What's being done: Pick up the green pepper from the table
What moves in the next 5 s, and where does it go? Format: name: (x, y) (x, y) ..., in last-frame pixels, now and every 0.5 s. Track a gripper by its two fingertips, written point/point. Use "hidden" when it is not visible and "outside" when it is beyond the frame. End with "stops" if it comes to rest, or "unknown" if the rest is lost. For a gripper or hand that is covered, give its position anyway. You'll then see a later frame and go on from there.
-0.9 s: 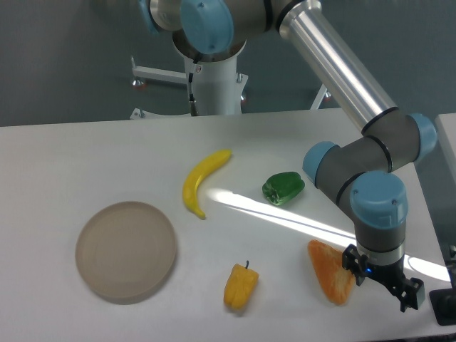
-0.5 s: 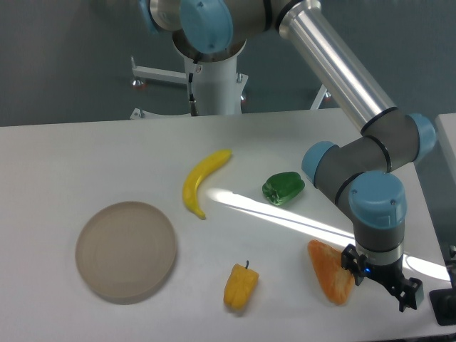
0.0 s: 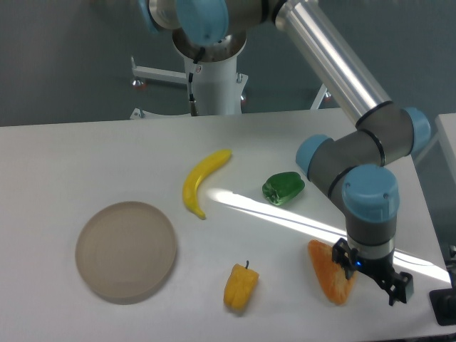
gripper: (394, 303)/(353, 279) (365, 241)/(327, 220) (336, 215)/(304, 191) (315, 206)/(289, 178) (305, 197)/(281, 170) (300, 195)/(277, 168) (298, 196)/(275, 170) (294, 194)/(277, 176) (291, 191)/(283, 183) (292, 191)/(285, 184) (295, 192)/(288, 184)

